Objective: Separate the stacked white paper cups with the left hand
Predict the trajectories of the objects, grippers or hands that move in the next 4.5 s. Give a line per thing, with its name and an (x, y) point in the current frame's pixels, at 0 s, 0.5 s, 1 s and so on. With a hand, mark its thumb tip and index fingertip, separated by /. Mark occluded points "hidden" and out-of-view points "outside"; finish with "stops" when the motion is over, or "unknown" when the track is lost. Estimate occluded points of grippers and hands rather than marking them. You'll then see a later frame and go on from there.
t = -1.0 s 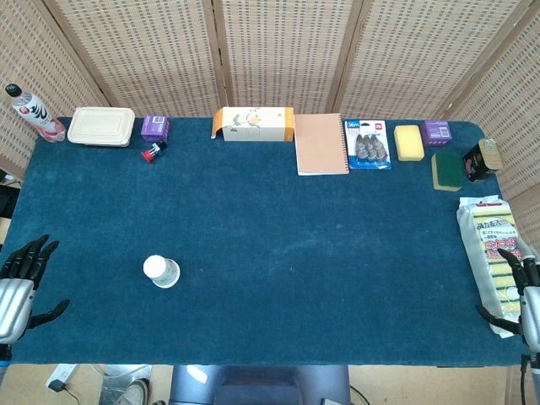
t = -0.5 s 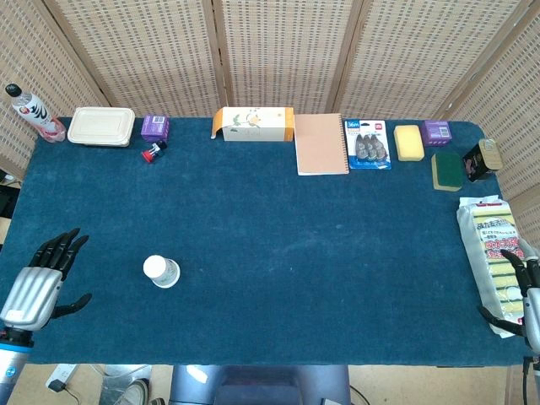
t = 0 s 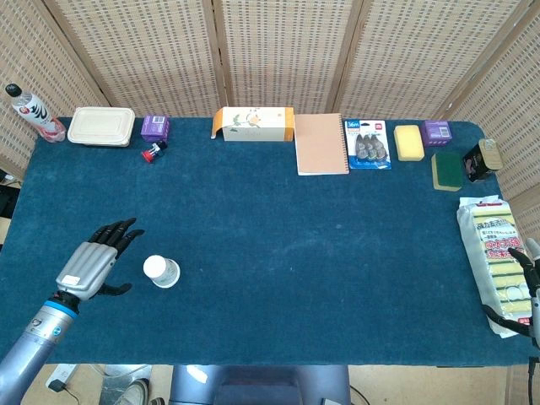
white paper cup: (161, 271) (161, 271) (161, 271) (161, 271) (160, 271) (155, 266) (132, 259) (123, 265) (138, 267) (144, 268)
white paper cup: (163, 272) (163, 272) (163, 272) (163, 272) (163, 272) (163, 272) (163, 272) (163, 272) (170, 272) (175, 272)
left robot hand: (131, 286)/(143, 231) (150, 281)/(163, 237) (154, 283)/(165, 250) (155, 281)/(165, 251) (154, 281)/(160, 256) (148, 278)/(155, 252) (123, 274)/(129, 246) (115, 277)/(119, 251) (134, 278)/(139, 252) (140, 279)/(145, 254)

